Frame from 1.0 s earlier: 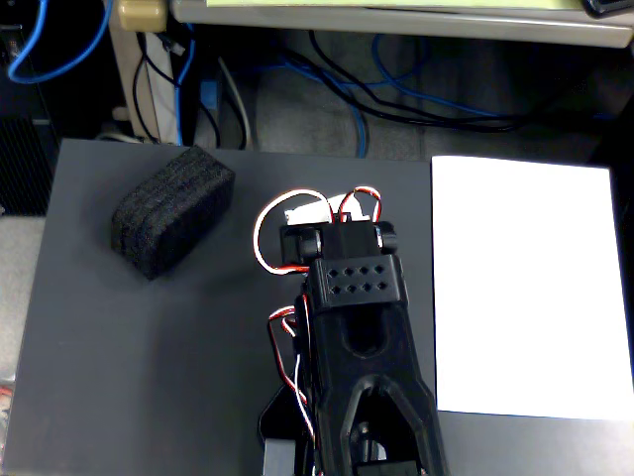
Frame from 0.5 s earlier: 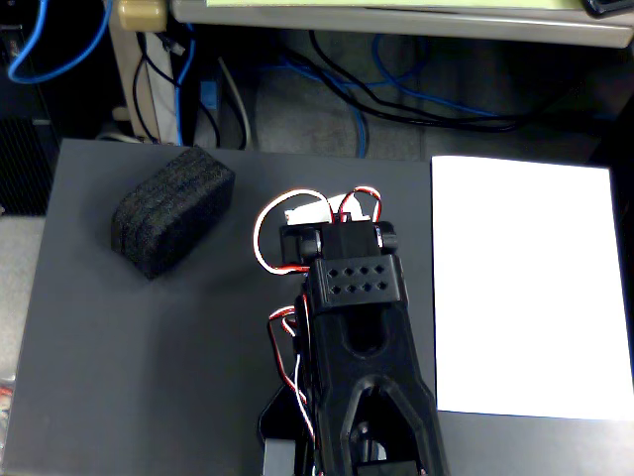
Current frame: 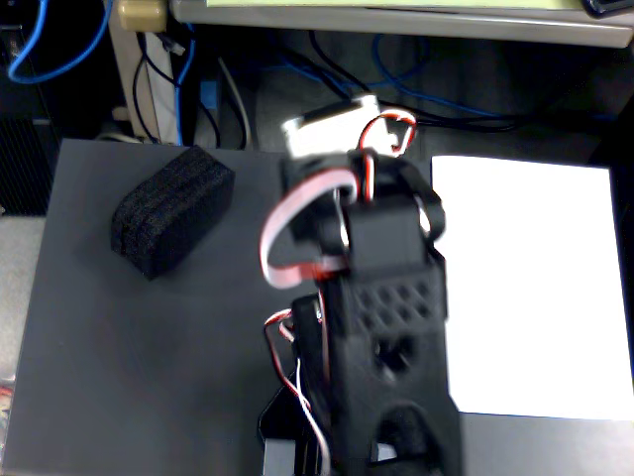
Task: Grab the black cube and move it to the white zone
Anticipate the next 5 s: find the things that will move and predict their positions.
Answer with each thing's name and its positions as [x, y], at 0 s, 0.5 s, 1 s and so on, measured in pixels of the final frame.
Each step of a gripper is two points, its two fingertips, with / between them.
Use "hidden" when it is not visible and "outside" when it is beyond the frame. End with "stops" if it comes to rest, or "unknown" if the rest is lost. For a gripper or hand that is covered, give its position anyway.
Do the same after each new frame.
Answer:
black foam block: [173, 211] [173, 211] [173, 211] [173, 211] [179, 217] [176, 177] hidden [503, 137] [527, 162] [557, 194] [567, 202]
white robot gripper: [336, 154]/[342, 176] [206, 175]/[219, 188] [176, 179]/[231, 208] [147, 197]/[211, 224] [148, 214]/[205, 237] [149, 188]/[202, 211] [362, 81]/[370, 133] [490, 101]/[480, 160] [533, 136]/[521, 195] [562, 166]/[550, 225] [584, 173]/[561, 236]

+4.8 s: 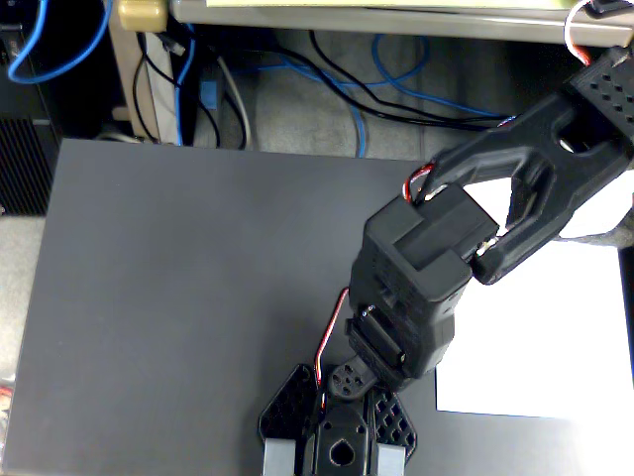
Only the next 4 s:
black foam block: [572, 202] [561, 202] [549, 206] [529, 227] [522, 234] stops
white robot gripper: [577, 176]/[565, 234] [594, 168]/[556, 238] [610, 159]/[552, 234] [619, 139]/[565, 194] [478, 64]/[460, 138] [349, 80]/[358, 147] [347, 221]/[349, 240] [341, 253]/[343, 269] [341, 253]/[343, 269]

